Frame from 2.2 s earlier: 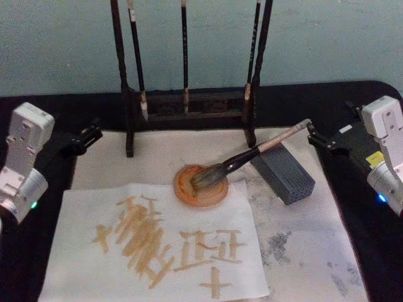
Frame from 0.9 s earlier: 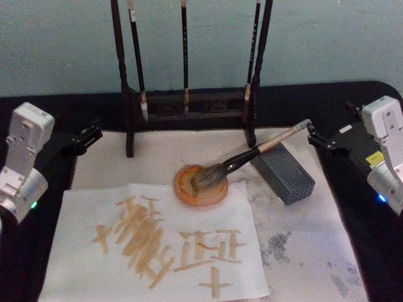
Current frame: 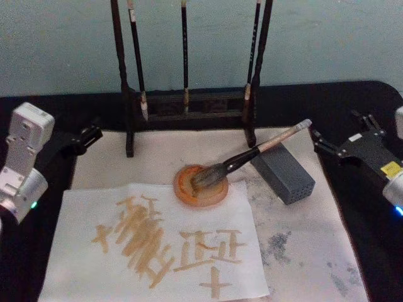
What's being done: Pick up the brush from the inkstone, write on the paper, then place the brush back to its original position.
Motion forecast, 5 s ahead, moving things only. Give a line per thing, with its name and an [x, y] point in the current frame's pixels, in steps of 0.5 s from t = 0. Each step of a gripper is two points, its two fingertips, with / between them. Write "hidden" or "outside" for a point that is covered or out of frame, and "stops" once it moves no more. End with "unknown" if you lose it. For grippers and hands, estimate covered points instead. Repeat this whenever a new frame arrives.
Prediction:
robot's right gripper: [315, 135]/[352, 117] [318, 142]/[347, 134] [324, 136]/[337, 146] [328, 128]/[336, 145] [321, 125]/[326, 144] [316, 122]/[320, 142] [307, 120]/[311, 140] [297, 119]/[302, 139] [294, 119]/[300, 138] [295, 123]/[299, 134] [298, 127]/[299, 131]

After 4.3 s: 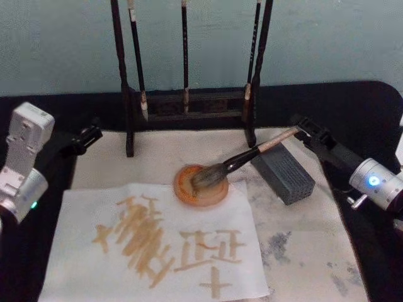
large calligraphy brush: [247, 156] [247, 156] [247, 156] [249, 155] [255, 152] [256, 150] [236, 172] [212, 192] [196, 196] [201, 197] [214, 194]
robot's right gripper: [295, 121]/[299, 136] [297, 126]/[299, 132] [298, 127]/[299, 131] [298, 128]/[299, 131] [306, 121]/[307, 125] [309, 104]/[309, 107] [273, 108]/[275, 109] [227, 128]/[231, 125] [200, 137]/[205, 133] [210, 139]/[215, 136] [228, 136]/[233, 133]

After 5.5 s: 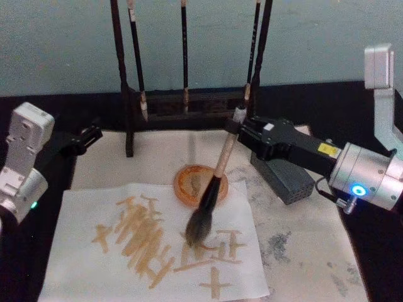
large calligraphy brush: [215, 182] [189, 174] [198, 180] [208, 186] [218, 190] [232, 183] [204, 185] [194, 195] [199, 201] [211, 191] [224, 182]
robot's right gripper: [230, 124]/[235, 120] [206, 114]/[211, 110] [194, 130]/[198, 127] [216, 140]/[220, 138] [250, 137]/[254, 135] [260, 127]/[264, 125] [228, 119]/[232, 117] [206, 140]/[210, 138] [222, 145]/[226, 143] [245, 140]/[249, 138] [253, 125]/[257, 124]

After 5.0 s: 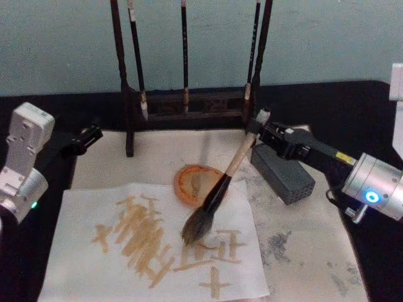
large calligraphy brush: [224, 182] [221, 152] [232, 134] [243, 130] [242, 135] [244, 140] [247, 144] [250, 148] [252, 152] stops
robot's right gripper: [253, 125]/[257, 124] [250, 89]/[254, 89] [272, 75]/[275, 76] [282, 79]/[284, 82] [281, 87]/[283, 90] [285, 95]/[287, 98] [292, 102]/[294, 105] [298, 111]/[300, 114] [300, 121]/[302, 124] [299, 120]/[302, 124] [298, 118]/[308, 131]

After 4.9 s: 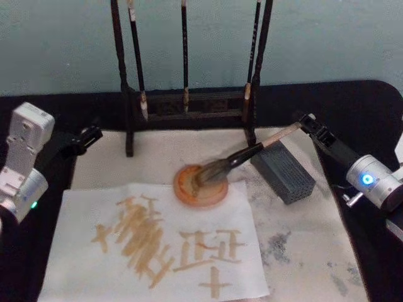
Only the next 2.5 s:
robot's right gripper: [298, 117]/[306, 129] [298, 125]/[313, 142] [296, 133]/[318, 143] [290, 141]/[320, 139] [255, 160]/[287, 138] [252, 161]/[284, 137]

